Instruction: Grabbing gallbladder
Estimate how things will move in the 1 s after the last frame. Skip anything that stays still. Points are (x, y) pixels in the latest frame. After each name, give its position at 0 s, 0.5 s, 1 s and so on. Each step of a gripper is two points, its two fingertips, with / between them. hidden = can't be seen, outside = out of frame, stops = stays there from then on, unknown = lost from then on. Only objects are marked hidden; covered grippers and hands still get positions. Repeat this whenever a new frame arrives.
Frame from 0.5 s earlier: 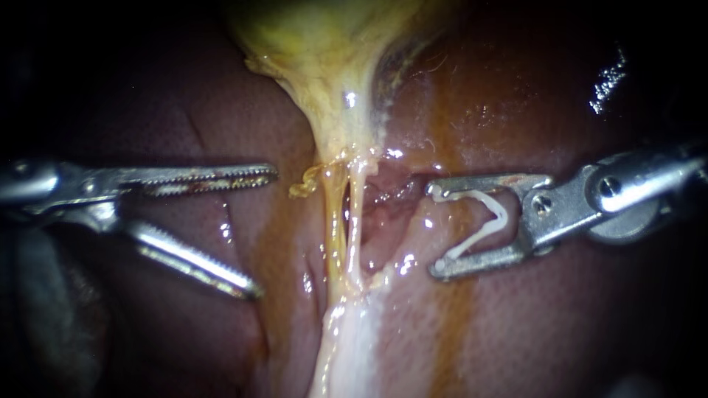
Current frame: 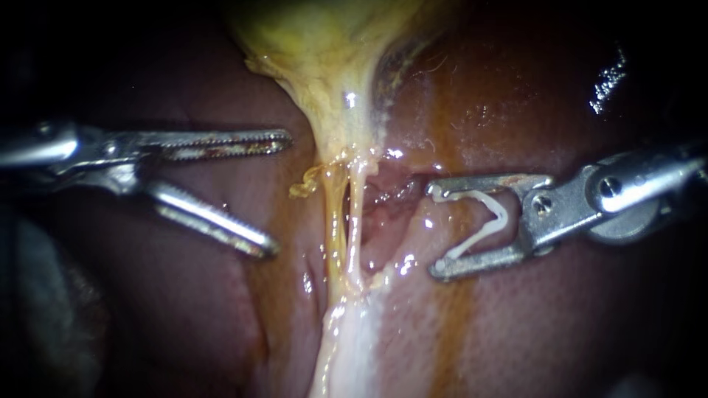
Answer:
left gripper: (290, 138)/(274, 251) (329, 154)/(323, 197) (325, 155)/(320, 167)

